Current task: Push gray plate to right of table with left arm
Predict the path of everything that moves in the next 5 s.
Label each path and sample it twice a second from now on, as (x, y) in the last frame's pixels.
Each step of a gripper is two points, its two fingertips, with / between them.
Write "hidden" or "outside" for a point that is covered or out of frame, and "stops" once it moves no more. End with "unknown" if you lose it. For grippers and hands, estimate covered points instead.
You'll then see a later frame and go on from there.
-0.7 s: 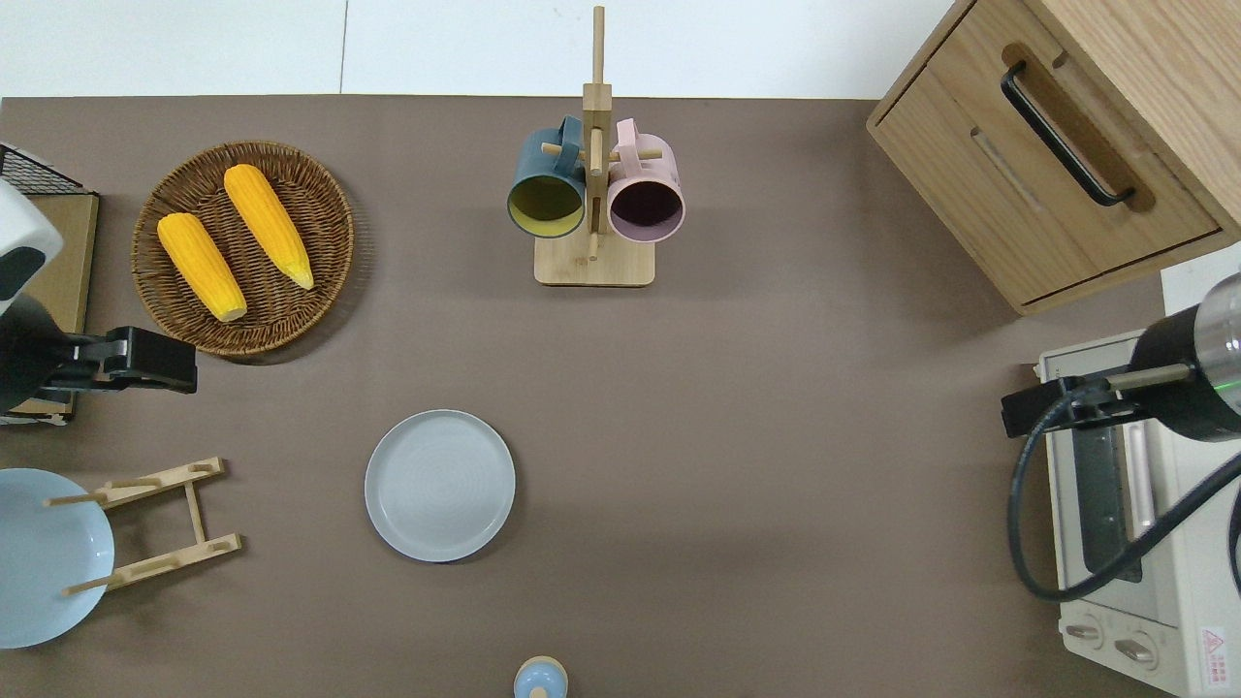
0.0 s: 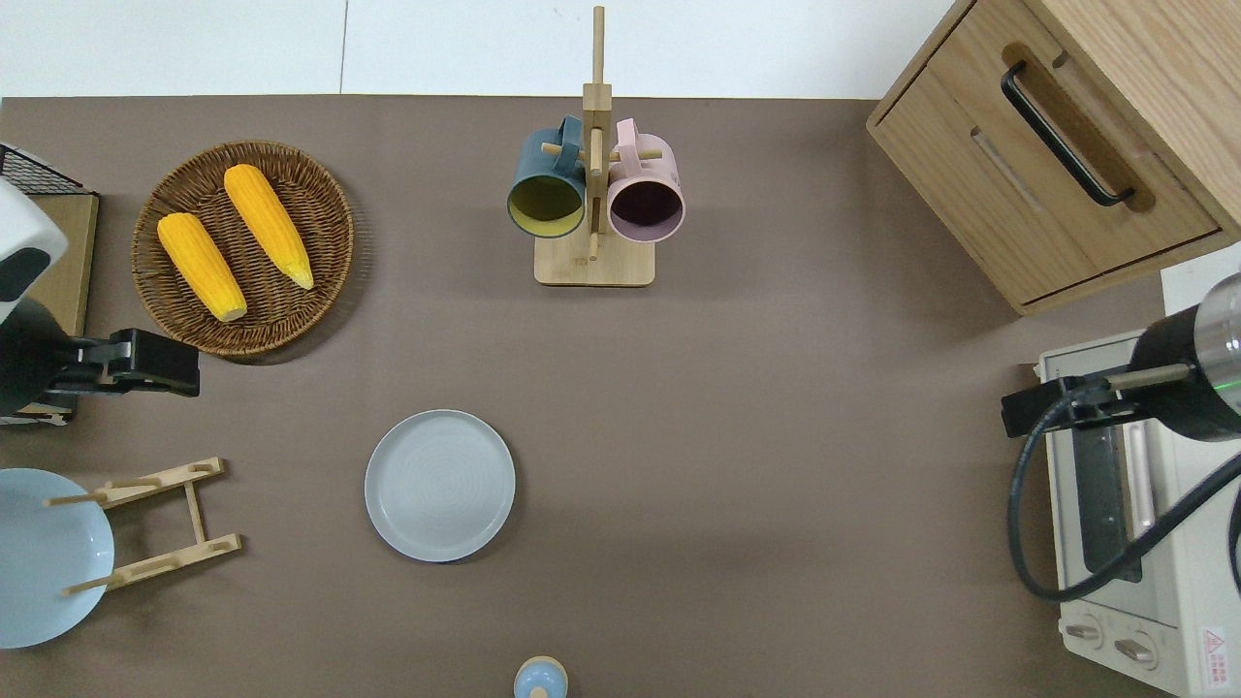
gray plate: (440, 485) (440, 485) (440, 485) (440, 485) (440, 485) (442, 483) (450, 477) (465, 476) (528, 473) (592, 469) (639, 466)
robot's left gripper: (193, 385)/(74, 396) (216, 404)/(103, 416) (289, 460)/(193, 475) (368, 482)/(290, 501) (394, 482)/(323, 501) (401, 483)/(357, 496) (382, 489)/(381, 490) (382, 489)/(381, 490) (409, 491)/(408, 491) (514, 503)/(513, 503) (590, 501)/(589, 501)

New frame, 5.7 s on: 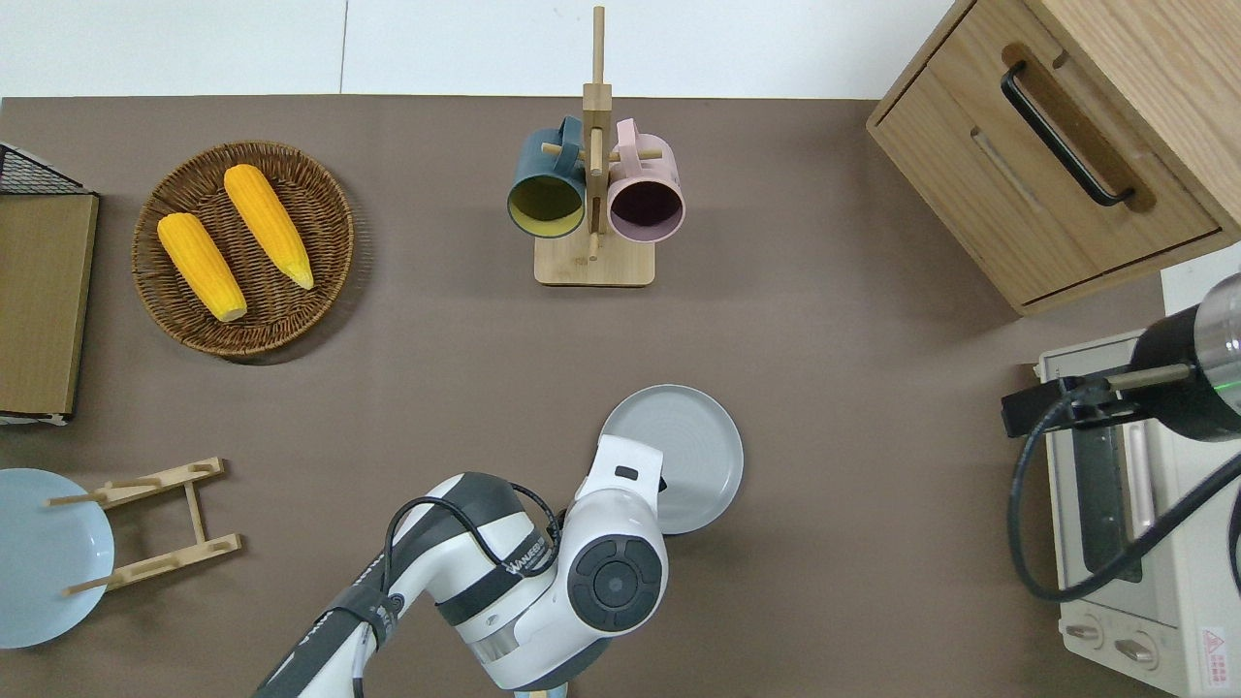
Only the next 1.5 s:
robot's left gripper: (618, 483)/(586, 501) (615, 459)/(547, 485) (507, 421)/(425, 436) (335, 406)/(233, 411)

